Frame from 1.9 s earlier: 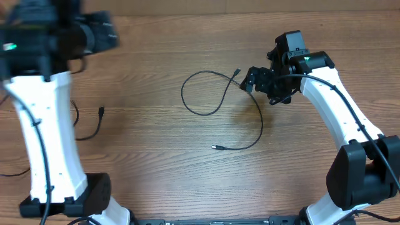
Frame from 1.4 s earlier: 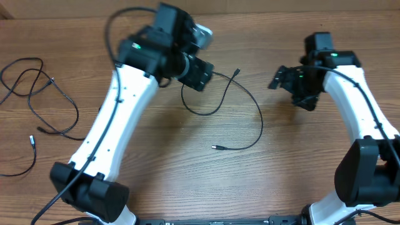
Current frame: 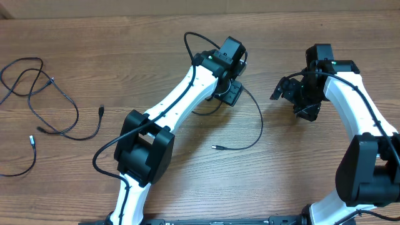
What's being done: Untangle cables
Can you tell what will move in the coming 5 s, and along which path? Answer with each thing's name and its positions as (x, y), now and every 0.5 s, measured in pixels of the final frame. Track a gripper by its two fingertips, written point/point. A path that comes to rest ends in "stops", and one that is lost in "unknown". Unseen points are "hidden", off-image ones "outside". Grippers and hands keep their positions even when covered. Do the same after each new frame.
black USB cable: (225, 106) (225, 106) (225, 106) (225, 106) (225, 106) (228, 99) (227, 81) (212, 63) (176, 49) (116, 53) (80, 67)
robot's left gripper: (218, 91)/(234, 98) (216, 101)/(228, 107) (216, 100)/(226, 104) (218, 100)/(224, 103) (218, 102)/(222, 104) (219, 95)/(219, 95) (223, 40)/(223, 40) (207, 24)/(207, 24) (137, 3)/(138, 3) outside outside

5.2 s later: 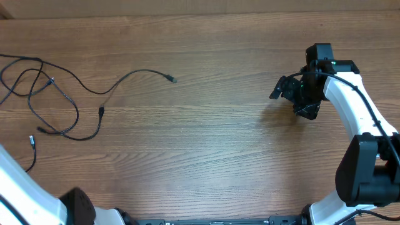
black USB cable: (70, 74) (53, 89) (49, 105) (68, 97) (73, 99) (79, 101) stops
robot's left gripper: outside outside outside outside outside outside/(24, 26) (68, 60)/(93, 51) (111, 89)/(135, 79) (121, 109)/(144, 95) (129, 115)/(145, 104) (131, 117)/(144, 110)

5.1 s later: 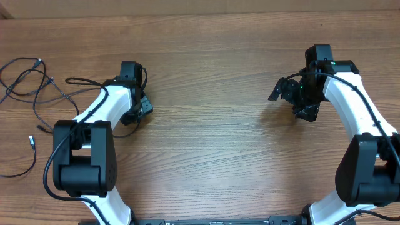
black USB cable: (76, 101) (76, 101) (77, 100) (78, 99) (80, 97) (80, 96) (80, 96) (80, 96) (80, 96) (80, 96) (76, 62)
robot's left gripper: (131, 118)/(144, 111) (137, 120)/(138, 119) (135, 114)/(135, 114) (61, 79)/(61, 79) (48, 97)/(61, 84) (49, 116)/(59, 101) (47, 110)/(57, 91) (50, 104)/(55, 95) (51, 103)/(56, 94) (55, 100)/(55, 100) outside

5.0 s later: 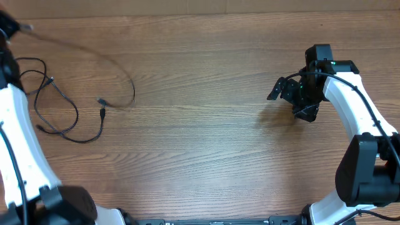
black USB cable: (76, 60) (38, 76) (47, 109) stops
robot's left gripper: outside outside (1, 83)/(18, 65) (19, 65)/(38, 47) (46, 78)/(79, 57) stops
robot's right gripper: (270, 99)/(294, 114) (270, 98)/(294, 114) (270, 98)/(294, 114) (268, 100)/(293, 114) (279, 72)/(310, 82) (296, 88)/(333, 95) (300, 92)/(338, 97) (302, 77)/(339, 82) (315, 80)/(355, 76) (301, 109)/(336, 100) (295, 120)/(327, 113)

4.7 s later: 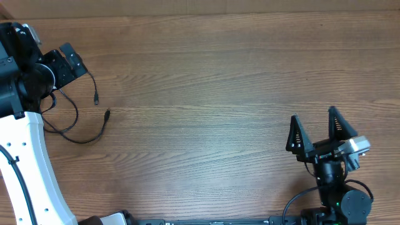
robot's left gripper: (48, 79)/(80, 59) (48, 79)/(80, 59) (48, 79)/(80, 59) (48, 79)/(80, 59) (48, 79)/(80, 59) (32, 85)/(71, 64) (79, 135)/(119, 126) (96, 131)/(131, 127) (94, 133)/(127, 127) (98, 136)/(129, 129) (98, 136)/(129, 129)
robot's right gripper: (296, 116)/(329, 108) (292, 122)/(322, 118) (286, 126)/(315, 125) stops

